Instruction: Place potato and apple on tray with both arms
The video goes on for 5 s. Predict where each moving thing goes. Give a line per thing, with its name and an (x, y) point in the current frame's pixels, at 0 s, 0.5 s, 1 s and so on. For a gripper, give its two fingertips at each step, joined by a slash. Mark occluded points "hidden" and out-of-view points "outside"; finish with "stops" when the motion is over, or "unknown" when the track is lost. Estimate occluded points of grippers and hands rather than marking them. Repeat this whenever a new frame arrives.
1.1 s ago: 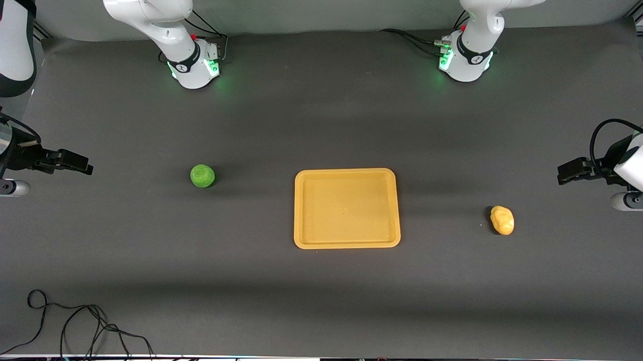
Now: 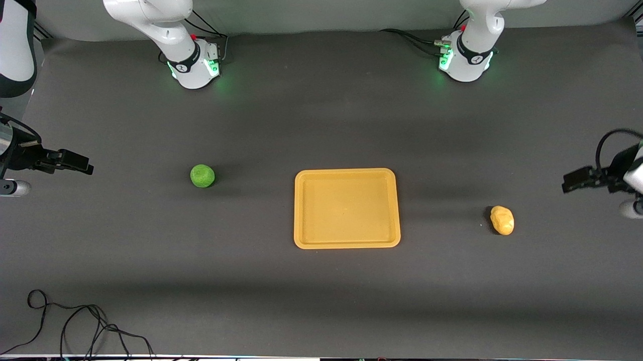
yellow potato: (502, 220) (502, 220) (502, 220) (493, 215) (471, 203) hidden hidden hidden hidden hidden hidden
robot's left gripper: (565, 190)/(606, 189) (525, 221)/(556, 219) (494, 215)/(521, 214) (494, 216)/(511, 216) (499, 212)/(519, 208) (399, 192)/(418, 189) (386, 209)/(404, 206) (369, 206)/(387, 205) (373, 203)/(390, 203) (374, 202)/(391, 202) (374, 211)/(402, 210)
robot's right gripper: (56, 170)/(91, 171) (56, 170)/(91, 171) (56, 170)/(91, 171) (56, 170)/(91, 171) (57, 170)/(91, 171) (91, 157)/(126, 158) (134, 124)/(167, 124) (145, 128)/(176, 127) (164, 163)/(192, 161) (180, 178)/(206, 176) (188, 180)/(213, 178)

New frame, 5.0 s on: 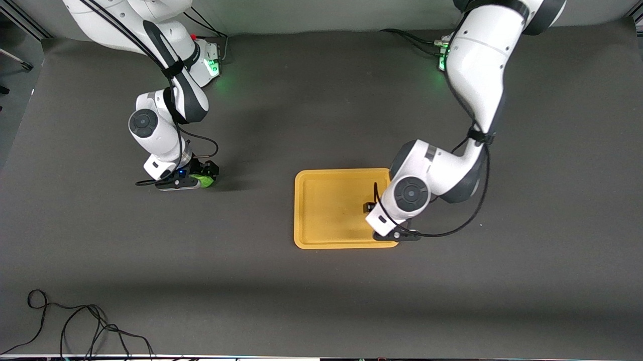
green apple: (202, 175) (202, 176) (195, 181) (253, 187) (311, 193) (337, 200) (340, 207) stops
robot's left gripper: (374, 210)/(401, 209) (423, 205)/(459, 201) (499, 213)/(539, 209) (532, 193)/(572, 190) (554, 168)/(596, 168) (549, 162)/(590, 164) (549, 167)/(590, 169) (548, 168)/(589, 170) stops
robot's right gripper: (188, 180)/(213, 178) (191, 179)/(213, 177) (184, 183)/(204, 182) (175, 190)/(201, 189) (287, 201)/(311, 204) (334, 202)/(355, 206) (330, 208)/(350, 211) (328, 209)/(352, 212) (319, 194)/(348, 200) (243, 176)/(280, 181) (135, 158)/(174, 158)

